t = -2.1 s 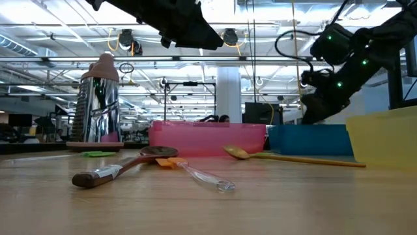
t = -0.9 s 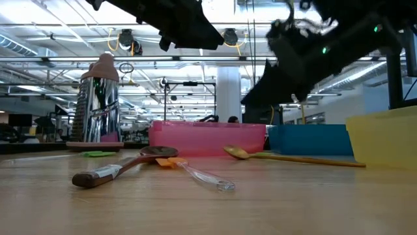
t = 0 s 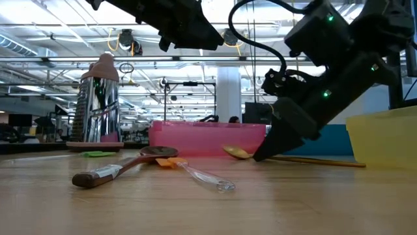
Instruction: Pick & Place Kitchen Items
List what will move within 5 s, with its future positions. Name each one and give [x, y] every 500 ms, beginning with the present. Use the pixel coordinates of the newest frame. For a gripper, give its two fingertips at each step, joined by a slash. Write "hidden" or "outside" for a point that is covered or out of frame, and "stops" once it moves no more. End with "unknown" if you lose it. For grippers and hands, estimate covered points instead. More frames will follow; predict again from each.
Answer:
light wooden spoon: [293, 158] [291, 157] [278, 116] [291, 99] [314, 111] [328, 119] hidden hidden hidden hidden hidden
robot's left gripper: [218, 45]/[223, 40] [218, 45]/[223, 41] [217, 45]/[223, 41] [217, 45]/[223, 41] [217, 47]/[222, 43] [215, 50]/[221, 46] [215, 50]/[221, 46] [215, 50]/[221, 46] [215, 50]/[221, 46] [215, 51]/[221, 46] [204, 66]/[210, 59]
robot's right gripper: [264, 170]/[267, 167] [260, 165]/[261, 165] [247, 117]/[247, 117] [267, 100]/[268, 100] [297, 115]/[298, 115] [312, 133]/[312, 132] [306, 133]/[307, 132] [305, 134]/[307, 131] [303, 134]/[307, 131] [288, 108]/[293, 107] [276, 80]/[276, 84]

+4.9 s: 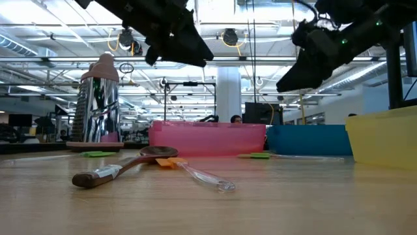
dark wooden spoon: [125, 166] [125, 166] [125, 166] [122, 165] [120, 164] [117, 162] [117, 158] [125, 151] [207, 67] [227, 47] [229, 44]
orange brush with clear handle: [195, 174] [195, 174] [195, 174] [193, 174] [190, 174] [185, 178] stops
robot's left gripper: [207, 63]/[213, 57] [184, 84]/[192, 74] [141, 130]/[155, 116] [132, 178]/[148, 170] [117, 185]/[124, 183] [118, 183]/[126, 182] [119, 178]/[122, 180] [139, 157]/[141, 157] [221, 62]/[222, 61] [232, 46]/[233, 45] [234, 46]/[235, 44]
robot's right gripper: [278, 85]/[279, 88] [270, 84]/[269, 88] [262, 97]/[261, 100] [263, 100]/[261, 103] [263, 100]/[261, 103] [265, 99]/[263, 102] [268, 98]/[265, 101] [261, 85]/[258, 90] [244, 74]/[242, 79] [239, 45]/[234, 52] [238, 39]/[234, 45]

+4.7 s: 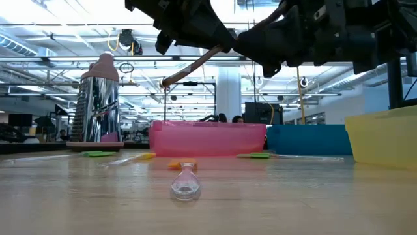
dark wooden spoon: [228, 45] [229, 44] [230, 45] [236, 50] [267, 57] [291, 71] [299, 95] [306, 112] [306, 109] [305, 109] [307, 116]
robot's left gripper: [232, 46]/[234, 44] [234, 45]/[236, 43] [234, 46]/[236, 44] [230, 51]/[236, 46] [227, 54]/[238, 44] [226, 57]/[236, 47] [226, 57]/[236, 47] [226, 61]/[237, 53] [225, 66]/[235, 58] [223, 71]/[232, 63] [221, 71]/[230, 63]
robot's right gripper: [239, 43]/[234, 51] [237, 40]/[235, 42] [237, 41]/[235, 44] [238, 55]/[237, 57] [252, 52]/[252, 53] [293, 74]/[295, 74] [296, 91]/[298, 91] [311, 111]/[313, 111] [304, 104]/[311, 103] [297, 98]/[305, 98] [295, 94]/[305, 95]

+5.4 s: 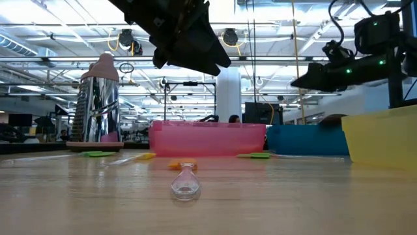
robot's left gripper: [221, 72]/[230, 64] [220, 72]/[230, 64] [217, 76]/[226, 69] [215, 78]/[224, 71] [216, 77]/[225, 70] [216, 77]/[225, 69] [219, 74]/[228, 65] stops
robot's right gripper: [292, 81]/[303, 82] [293, 85]/[291, 94] [306, 122]/[306, 123] [314, 122]/[314, 122] [327, 114]/[327, 114] [292, 63]/[292, 63] [294, 58]/[294, 59] stops

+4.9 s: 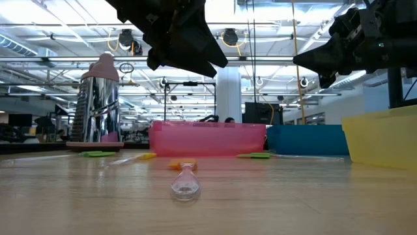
green spatula with clear handle: [62, 157] [62, 157] [62, 157] [62, 157] [62, 157] [62, 157] [61, 155] [57, 152] [54, 149] [126, 96] [216, 30]
robot's left gripper: [217, 73]/[226, 64] [216, 72]/[226, 62] [216, 72]/[225, 62] [216, 72]/[225, 61] [190, 97]/[201, 83] [112, 130]/[123, 132] [101, 139]/[111, 144] [98, 162]/[107, 166] [104, 163]/[105, 163] [183, 93]/[185, 92] outside
robot's right gripper: [294, 58]/[294, 58] [294, 58]/[294, 58] [294, 58]/[294, 58] [294, 58]/[294, 58] [294, 58]/[294, 58] [294, 53]/[294, 54] [295, 62]/[295, 62] [297, 72]/[296, 72] [297, 73]/[297, 73] [296, 73]/[296, 73] [319, 18]/[319, 18]

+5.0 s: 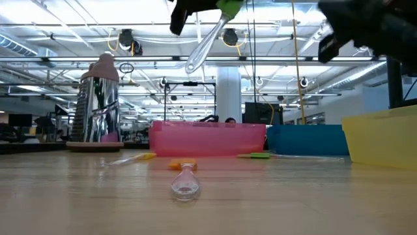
green spatula with clear handle: [216, 30] [226, 18] [228, 8] [226, 8] [225, 14] [269, 17] [352, 34] [378, 77] [395, 122] [395, 141] [395, 146]
robot's right gripper: [319, 18]/[319, 18] outside outside outside outside outside [320, 10]/[319, 14] [382, 82]/[383, 84] outside [416, 152]/outside [416, 142]/[416, 146]

